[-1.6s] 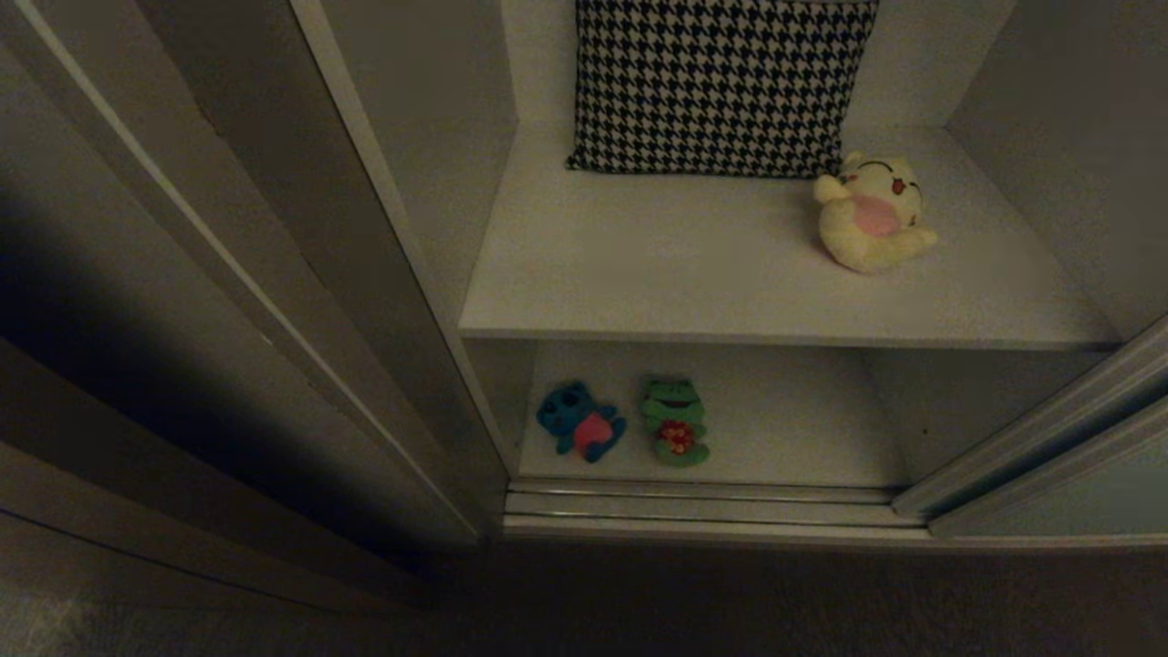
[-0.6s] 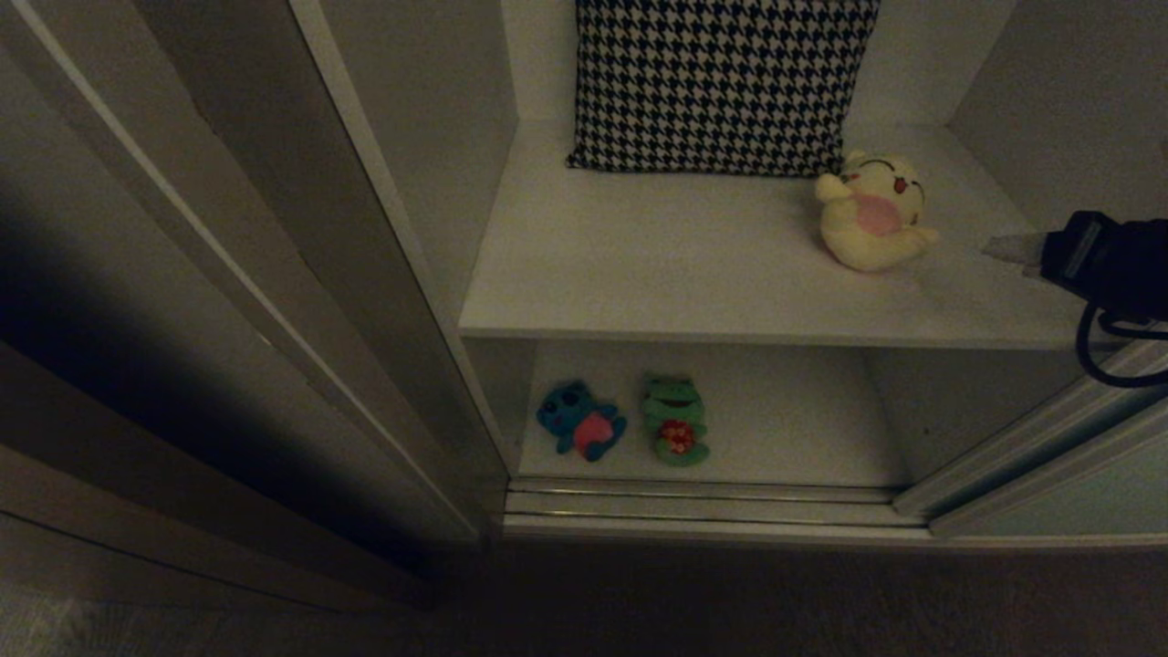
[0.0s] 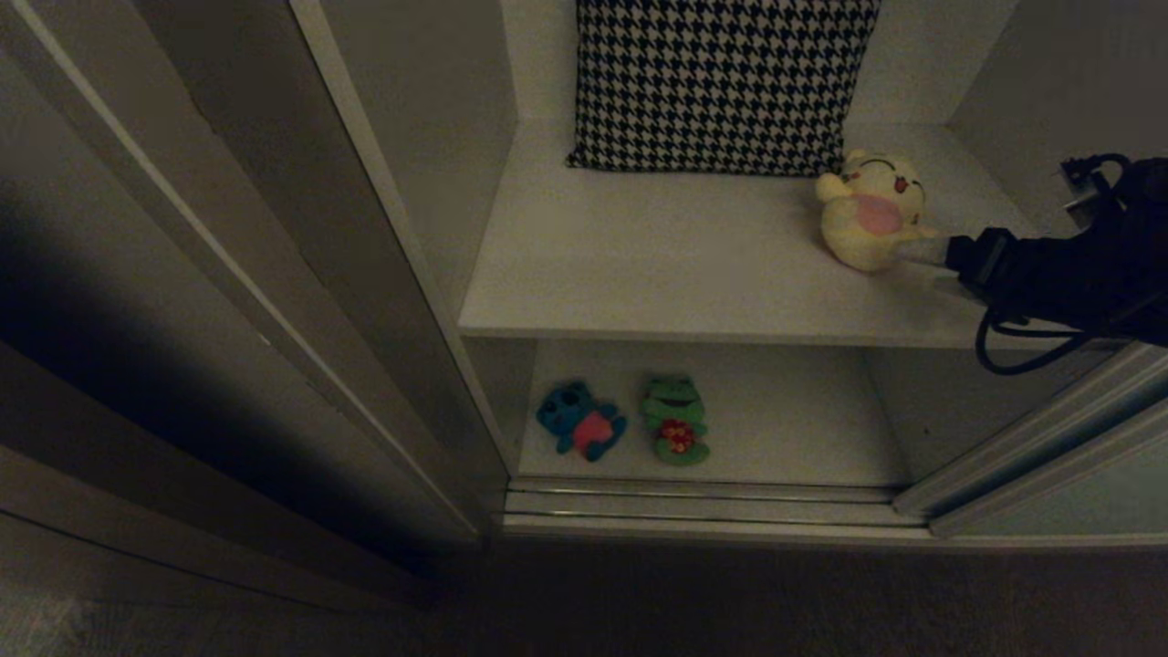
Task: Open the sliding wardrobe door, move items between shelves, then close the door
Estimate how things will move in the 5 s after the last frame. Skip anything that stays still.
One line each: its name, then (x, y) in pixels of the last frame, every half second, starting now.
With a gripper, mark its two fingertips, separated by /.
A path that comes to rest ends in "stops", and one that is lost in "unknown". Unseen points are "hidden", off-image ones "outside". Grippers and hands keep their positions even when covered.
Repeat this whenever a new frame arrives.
cream plush cat with pink shirt: (874, 214) (874, 214) (874, 214) (867, 210) (873, 208) (920, 199) (1027, 223) (1067, 413) (1106, 603) (1108, 636) (1129, 581)
right gripper: (892, 250)/(967, 206) (874, 232)/(950, 196) (856, 214)/(933, 186) (857, 223)/(916, 197) (876, 229)/(901, 217) (935, 217)/(952, 206) (1046, 234)/(1062, 219) outside outside outside outside

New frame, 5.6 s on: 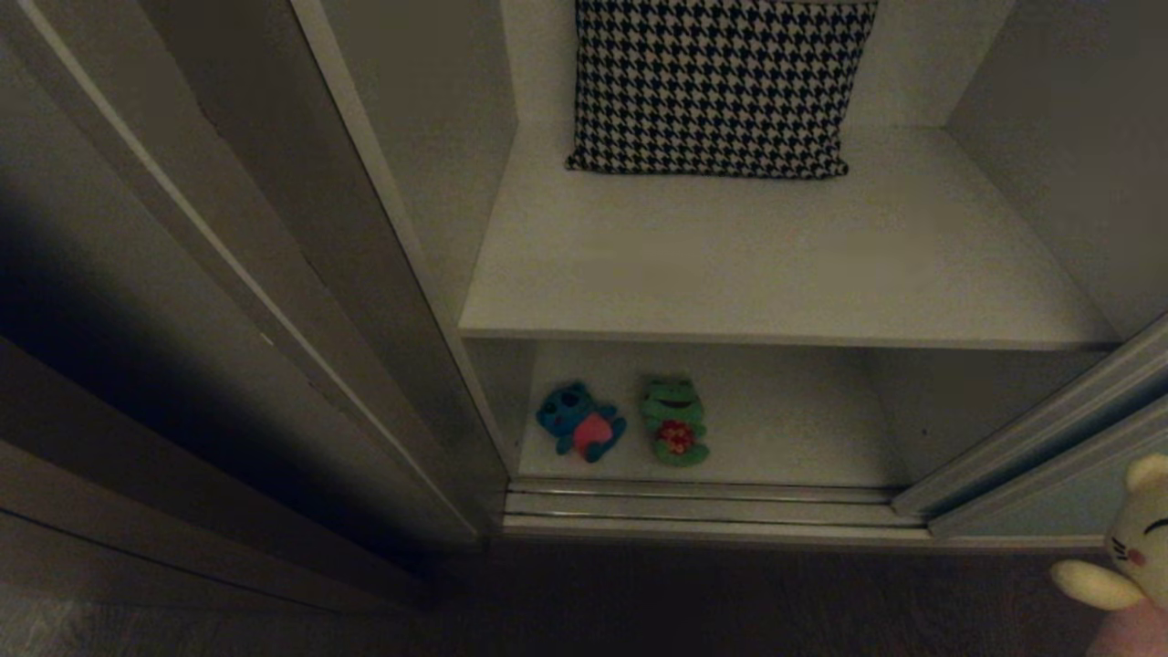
cream plush cat with pink shirt: (1137, 564) (1137, 564) (1137, 564) (1137, 564) (1137, 564) (1137, 564) (1137, 564) (1137, 564) (1137, 564) (1116, 561) (1092, 557)

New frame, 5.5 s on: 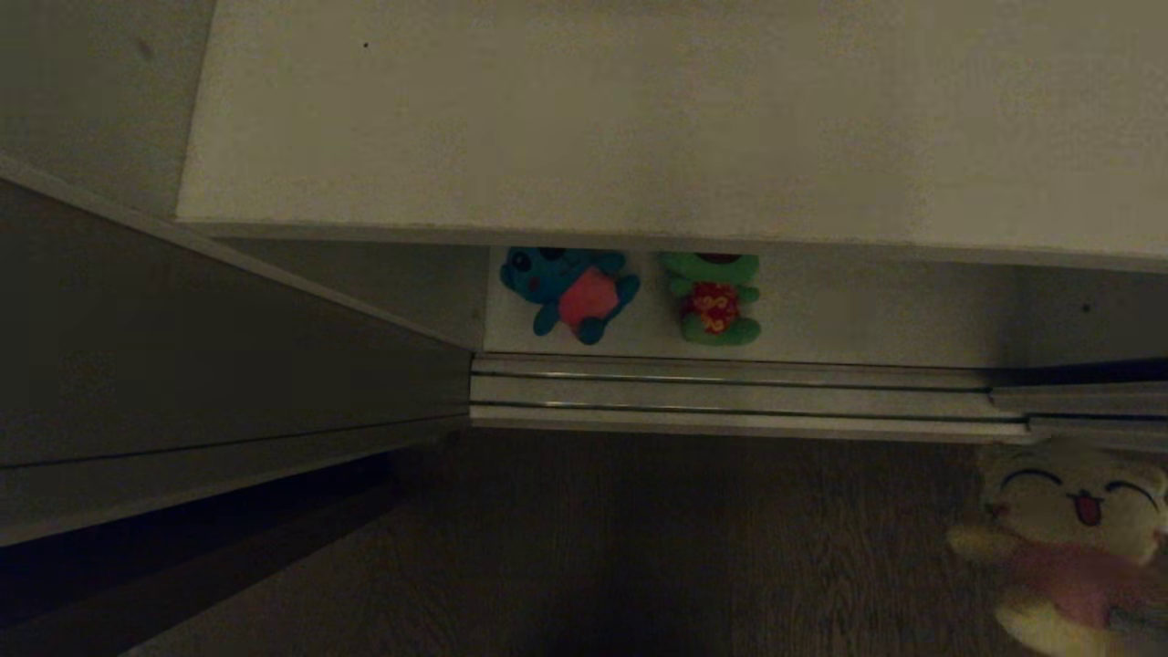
cream plush cat with pink shirt: (1069, 553) (996, 451) (945, 373) (918, 327) (892, 307) (879, 288) stops
right gripper: (1108, 619)/(1122, 600) (1012, 490)/(1027, 474) (950, 407)/(965, 392) (918, 365)/(934, 351) (891, 339)/(907, 327) (874, 321)/(892, 308) (871, 321)/(903, 303) (869, 323)/(917, 300) (865, 327)/(942, 307) (874, 356)/(947, 346) (898, 417)/(968, 409)

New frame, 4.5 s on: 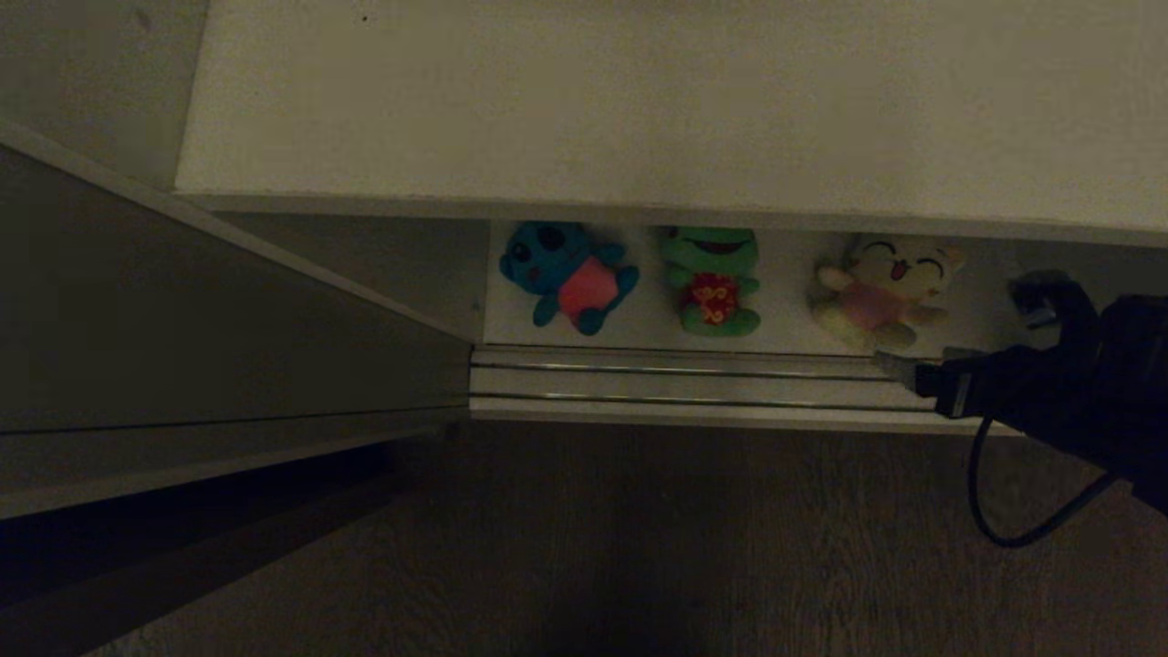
right gripper: (874, 358)/(947, 349) (902, 421)/(971, 413) (982, 503)/(1045, 489) outside outside outside outside outside outside outside outside

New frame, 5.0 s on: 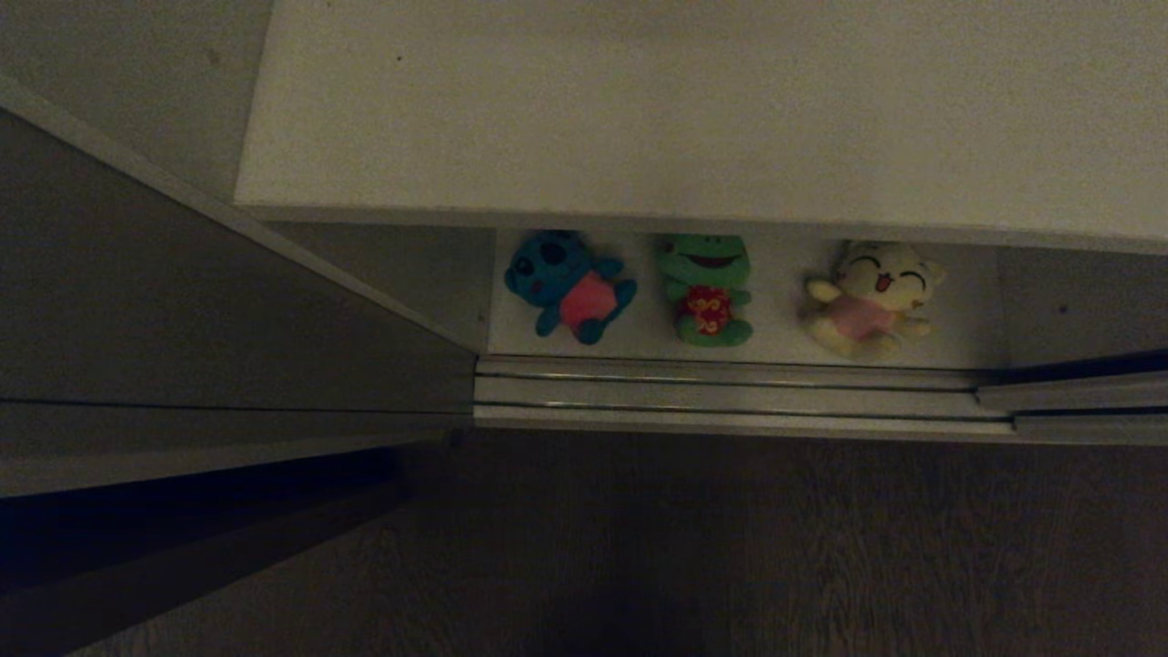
cream plush cat with pink shirt: (871, 299) (847, 325) (829, 351) (812, 377) (796, 403) (789, 420) (787, 424) (787, 425) (766, 425) (725, 427) (696, 428)

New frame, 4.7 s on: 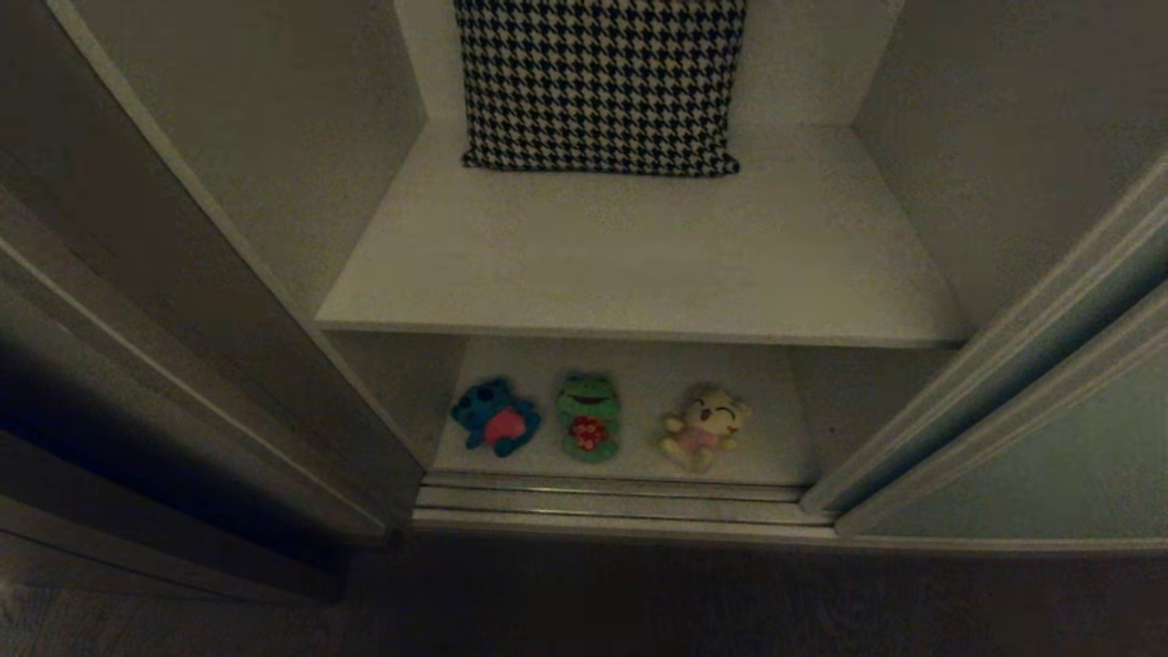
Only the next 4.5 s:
cream plush cat with pink shirt: (703, 429) (692, 426) (690, 414) (686, 392) stops

